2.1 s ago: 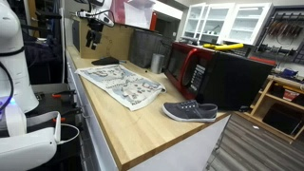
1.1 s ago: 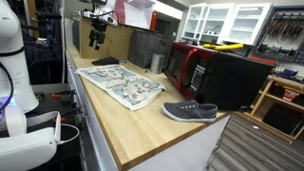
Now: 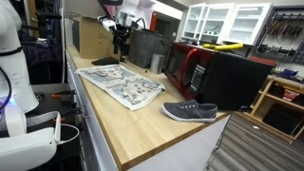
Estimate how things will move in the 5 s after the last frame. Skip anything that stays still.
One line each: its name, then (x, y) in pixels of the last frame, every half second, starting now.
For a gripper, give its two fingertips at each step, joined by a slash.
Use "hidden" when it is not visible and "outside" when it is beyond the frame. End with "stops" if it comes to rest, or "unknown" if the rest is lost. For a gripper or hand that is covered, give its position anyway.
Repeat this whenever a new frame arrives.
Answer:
gripper: (122, 61)/(116, 54) (126, 72)/(122, 62) (126, 72)/(122, 62) (132, 79)/(129, 66) (138, 98)/(136, 83) (140, 114)/(139, 97) (138, 116)/(139, 99) (138, 113)/(138, 97) (132, 109)/(131, 94) (127, 98)/(127, 93) (129, 92)/(129, 91)

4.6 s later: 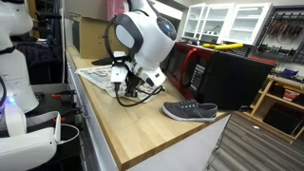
white printed towel: (121, 84) (121, 83) (120, 81) (119, 80) (117, 78) (114, 77) (112, 76) (111, 76) (108, 75) (103, 73) (100, 72)
gripper: (127, 96)/(127, 92) (130, 92)/(129, 91) (130, 85)/(130, 84) (122, 76)/(122, 76) (114, 71)/(113, 71) (105, 70)/(105, 70) (101, 68)/(101, 68) (101, 68)/(101, 68) (93, 66)/(92, 66) (77, 67)/(76, 67) (75, 69)/(68, 67)

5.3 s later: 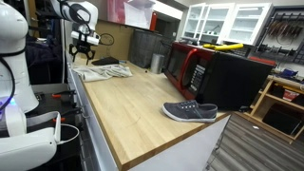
gripper: (86, 65)/(75, 62) (103, 61)/(90, 58) (111, 64)/(99, 61) (115, 64)/(103, 63) (118, 64)/(106, 66) (118, 65)/(109, 67) (117, 67)/(115, 68) (118, 66)/(117, 66) (117, 59)/(116, 59) (112, 55)/(111, 55) (114, 51)/(110, 52)

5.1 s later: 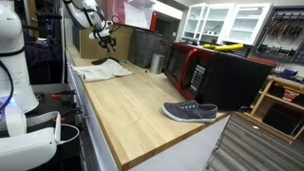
white printed towel: (102, 71) (102, 71) (102, 71) (102, 71) (102, 71) (102, 71) (102, 71) (102, 71) (102, 71) (104, 73) (110, 75)
gripper: (114, 51)/(109, 52) (120, 53)/(110, 52) (126, 61)/(116, 58) (131, 65)/(122, 60) (131, 71)/(123, 65) (134, 75)/(127, 67) (131, 77)/(125, 69) (128, 75)/(126, 72) (130, 74)/(129, 73) (136, 71)/(135, 71) (141, 70)/(141, 70)

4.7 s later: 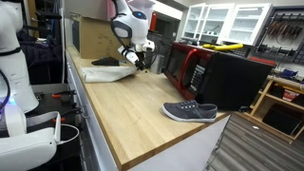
white printed towel: (107, 74) (112, 75) (114, 77) (115, 78) (115, 78) (115, 77) (111, 75) (107, 74) (105, 74) (104, 75) (102, 76)
gripper: (138, 71)/(138, 70) (143, 71)/(143, 70) (145, 74)/(145, 74) (146, 77)/(145, 77) (138, 71)/(137, 71) (125, 64)/(124, 64) (113, 58)/(112, 59) (101, 59)/(100, 59) (93, 61)/(92, 61) (97, 62)/(95, 62) (92, 66)/(91, 65)

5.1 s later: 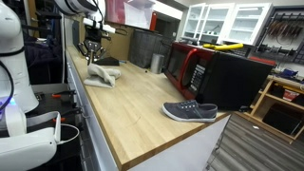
gripper: (93, 66)/(90, 65) (100, 64)/(87, 62) (106, 65)/(89, 62) (110, 72)/(96, 68) (113, 71)/(101, 66) (109, 73)/(103, 70) (105, 70)/(104, 70) (100, 65)/(99, 65) (92, 66)/(90, 65) (100, 60)/(89, 60) (110, 59)/(97, 57)

